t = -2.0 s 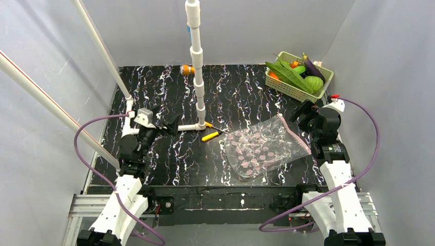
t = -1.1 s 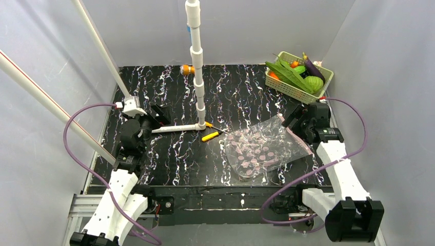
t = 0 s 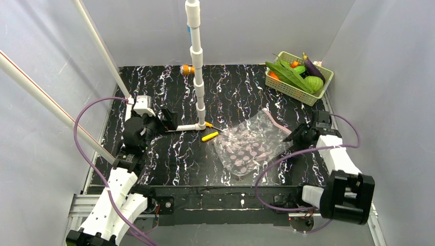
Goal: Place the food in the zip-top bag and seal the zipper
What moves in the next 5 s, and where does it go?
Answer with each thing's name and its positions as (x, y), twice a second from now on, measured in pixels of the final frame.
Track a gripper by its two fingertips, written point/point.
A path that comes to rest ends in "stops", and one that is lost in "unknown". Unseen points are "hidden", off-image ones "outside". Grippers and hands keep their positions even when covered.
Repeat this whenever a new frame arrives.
clear zip-top bag with pink dots: (251, 143) (248, 134) (262, 117) (250, 122) (245, 137) (244, 140) (243, 143) (243, 144) (238, 145) (234, 145) (231, 146)
robot's left gripper: (157, 112)/(176, 113) (162, 113)/(180, 115) (171, 136)/(185, 130) (187, 149)/(193, 137) (190, 139)/(197, 130) (202, 145)/(207, 139) (204, 145)/(206, 139) (205, 142)/(207, 137) (208, 138)/(208, 138) (202, 137)/(202, 137) (201, 139)/(201, 139)
robot's right gripper: (284, 140)/(290, 147) (268, 133)/(268, 133) (274, 102)/(274, 102) (236, 135)/(236, 135) (224, 147)/(224, 147) (222, 151)/(222, 151) (221, 155)/(221, 155) (221, 156)/(221, 156) (221, 158)/(221, 158) (221, 160)/(227, 154) (212, 146)/(225, 138)

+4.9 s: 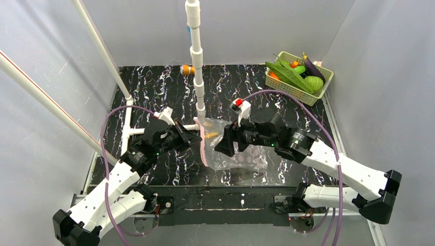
clear zip-top bag with pink dots: (231, 146) (231, 147) (228, 143) (223, 139) (218, 138) (218, 138) (218, 139) (218, 139) (219, 140) (220, 141) (226, 144)
robot's left gripper: (201, 139)/(201, 139) (201, 140)/(201, 140) (201, 140)/(201, 140) (200, 142)/(200, 142) (191, 145)/(198, 141) (195, 145)/(201, 141) stops
robot's right gripper: (214, 148)/(225, 139) (202, 157)/(215, 150) (199, 151)/(206, 148) (206, 150)/(206, 150) stops

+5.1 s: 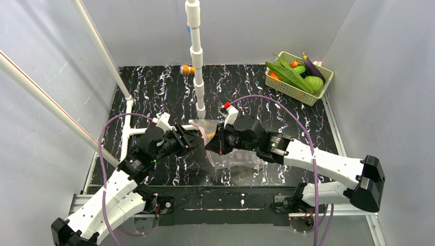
clear zip-top bag with pink dots: (227, 145) (233, 152) (235, 154) (226, 147) (227, 153) (228, 155) (228, 155) (228, 154) (230, 155) (227, 153) (213, 145)
robot's left gripper: (198, 143)/(203, 140) (201, 142)/(205, 139) (200, 143)/(204, 141) (196, 141)/(196, 141) (194, 145)/(194, 145) (192, 145)/(192, 145) (192, 145)/(192, 145) (192, 145)/(192, 145) (192, 146)/(192, 146) (191, 148)/(191, 148) (188, 153)/(193, 148)
robot's right gripper: (205, 147)/(205, 147) (205, 147)/(205, 147) (204, 151)/(204, 151) (205, 146)/(205, 146) (196, 145)/(202, 142) (193, 154)/(204, 145) (191, 153)/(199, 147) (191, 152)/(198, 148) (197, 153)/(202, 150) (197, 147)/(197, 147) (190, 146)/(190, 146)

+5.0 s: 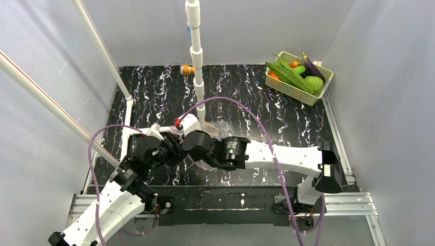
clear zip-top bag with pink dots: (212, 144) (205, 144) (198, 143) (176, 148) (150, 150) (153, 153) (155, 155) (158, 153) (164, 145) (167, 142) (171, 139)
robot's left gripper: (188, 153)/(193, 148) (183, 152)/(185, 150) (173, 145)/(179, 142) (157, 136)/(157, 136) (150, 146)/(150, 146) (160, 148)/(160, 148) (162, 147)/(162, 147) (156, 138)/(156, 138) (163, 143)/(168, 144) (160, 136)/(160, 136) (170, 133)/(170, 133)
robot's right gripper: (190, 146)/(190, 146) (192, 145)/(192, 145) (184, 143)/(184, 143) (169, 142)/(169, 142) (174, 149)/(174, 149) (180, 159)/(187, 154) (162, 158)/(171, 148) (177, 137)/(177, 137) (177, 133)/(177, 133) (179, 136)/(179, 136) (188, 140)/(192, 137)

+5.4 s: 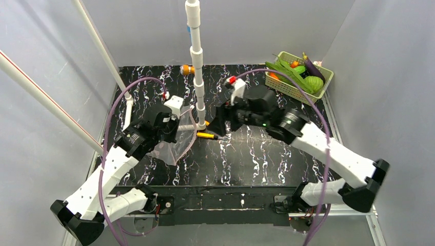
clear zip-top bag with pink dots: (174, 137) (173, 138) (173, 137) (171, 136) (169, 136) (169, 136) (168, 136) (172, 135) (184, 134) (193, 133) (194, 134)
green leafy vegetable: (288, 75) (288, 75) (288, 75) (288, 74) (289, 73) (290, 72) (288, 64) (275, 56) (242, 78) (210, 94) (196, 86)
robot's left gripper: (176, 130)/(176, 130) (176, 134)/(176, 134) (176, 132)/(176, 132) (177, 133)/(177, 133) (177, 133)/(177, 133) (177, 133)/(177, 133) (177, 133)/(177, 133) (180, 129)/(180, 129) (184, 126)/(184, 126) (188, 127)/(188, 127) (190, 126)/(190, 126)
robot's right gripper: (207, 127)/(220, 118) (253, 87)/(271, 91) (270, 63)/(289, 63) (278, 79)/(295, 73) (281, 68)/(299, 64) (276, 71)/(292, 67) (283, 58)/(284, 57) (290, 27)/(290, 27) (249, 86)/(249, 86) (212, 80)/(212, 80) (197, 65)/(197, 65)

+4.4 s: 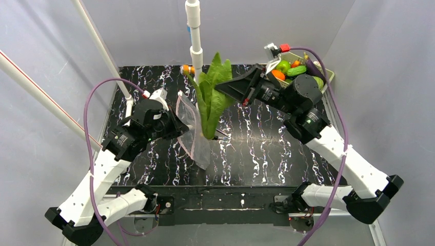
clear zip-top bag with pink dots: (193, 133) (194, 134) (190, 135) (192, 138) (201, 143) (195, 136) (191, 133) (189, 134) (188, 134) (184, 137) (187, 138)
green leafy vegetable: (212, 94) (198, 87) (187, 95) (190, 103) (192, 115) (193, 125) (195, 137) (195, 141) (193, 141) (189, 143) (192, 145)
robot's left gripper: (187, 128)/(187, 128) (190, 126)/(190, 126) (188, 125)/(188, 125) (185, 125)/(185, 125) (192, 132)/(192, 132) (188, 127)/(188, 127) (187, 128)/(187, 128) (186, 129)/(186, 129) (185, 128)/(185, 128) (182, 129)/(182, 129) (178, 134)/(178, 134)
robot's right gripper: (217, 84)/(217, 83) (200, 64)/(200, 63) (190, 87)/(190, 87) (192, 99)/(192, 99) (192, 106)/(192, 106) (189, 116)/(196, 113) (199, 126)/(214, 117) (197, 131)/(210, 124) (191, 138)/(207, 127) (197, 129)/(197, 129) (189, 117)/(189, 117)

